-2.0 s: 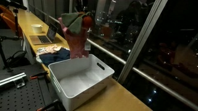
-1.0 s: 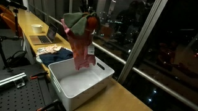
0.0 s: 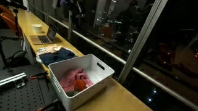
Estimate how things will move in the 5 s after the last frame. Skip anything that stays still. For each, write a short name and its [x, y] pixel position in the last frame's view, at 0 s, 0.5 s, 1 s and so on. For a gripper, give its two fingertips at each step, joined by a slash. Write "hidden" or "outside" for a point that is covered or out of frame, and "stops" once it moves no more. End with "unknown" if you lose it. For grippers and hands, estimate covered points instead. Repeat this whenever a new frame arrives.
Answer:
navy blue garment: [57, 57] [57, 57] [57, 57] [56, 57] [56, 57] [57, 58] [61, 55] [66, 45] [70, 33] [74, 20] [74, 15]
peach garment: [49, 50] [49, 50] [49, 50] [49, 51] [50, 51] [51, 52] [55, 49] [59, 36] [59, 22] [59, 9] [66, 10]
pale grey towel: [53, 58] [53, 58] [53, 58] [53, 58] [53, 58] [54, 58] [57, 59] [61, 54] [63, 50] [65, 45] [65, 42]
gripper: [85, 22]/[80, 29] [67, 27]/[62, 29] [64, 44]/[60, 42] [60, 55]/[56, 52] [60, 55]/[58, 53] [62, 55]/[61, 54] [66, 48]/[65, 47] [70, 34]/[69, 34] [74, 16]/[73, 17] outside outside

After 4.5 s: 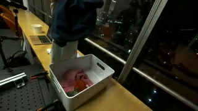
navy blue garment: [74, 19] [74, 14] [74, 9] [76, 12] [79, 20] [81, 34] [79, 47] [78, 84] stops
peach garment: [59, 8] [67, 10] [74, 13] [74, 11] [68, 7] [69, 18] [68, 31] [73, 70] [73, 72] stops
pale grey towel: [65, 45] [65, 42] [66, 40] [67, 43] [68, 49] [71, 61] [73, 69] hidden hidden hidden hidden
gripper: outside outside outside outside outside [87, 15]/[86, 17] [84, 30]/[83, 32] [79, 33]/[76, 36] [66, 19]/[64, 26] [62, 30]/[60, 31] [59, 44]/[55, 42]

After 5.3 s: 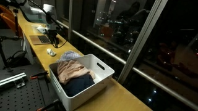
small white sock: [51, 52] [51, 52] [51, 52] [51, 52] [51, 52] [51, 52] [53, 51] [56, 48] [63, 40] [67, 35] [70, 34]
gripper: [57, 47]/[52, 44] [58, 50]/[53, 46] [57, 53]/[53, 49] [58, 51]/[53, 47] [56, 52]/[51, 49] [54, 54]/[50, 52] [54, 54]/[53, 53] [59, 50]/[59, 50] [66, 41]/[66, 41] [72, 39]/[72, 39] [75, 37]/[75, 37]

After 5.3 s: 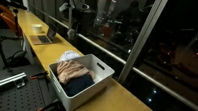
small white sock: [72, 34] [76, 47] [81, 60] [84, 68] stops
blue-white patterned cloth: [69, 57] [69, 57] [69, 57] [69, 57] [69, 57] [69, 57] [69, 58] [69, 58] [68, 59] [67, 59] [65, 58]
gripper: [76, 38]/[76, 38] [81, 42]/[81, 42] [84, 44]/[83, 43] [80, 39]/[76, 39] [71, 35]/[66, 36] [71, 41]/[66, 42] [70, 48]/[65, 48] [71, 54]/[66, 54] [74, 60]/[69, 59] [71, 62]/[68, 61] [67, 59]/[67, 58]

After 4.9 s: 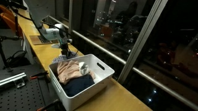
blue-white patterned cloth: [65, 59] [63, 57] [61, 52] [67, 44] [75, 35] [78, 35] [79, 39] [81, 43] [84, 49] [87, 56] [89, 62]
gripper: [69, 60]/[67, 59] [65, 54]/[64, 54] [64, 47]/[63, 47] [67, 41]/[66, 41] [77, 27]/[76, 27] [84, 16]/[83, 16] [84, 25]/[83, 26] [85, 34]/[83, 35] [88, 39]/[87, 39] [94, 44]/[93, 44] [90, 51]/[86, 50]

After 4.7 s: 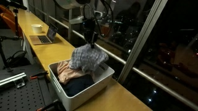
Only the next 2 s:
blue-white patterned cloth: [88, 59] [90, 64] [91, 68] stops
gripper: [93, 48]/[91, 47] [89, 50]/[83, 48] [83, 45]/[77, 43] stops

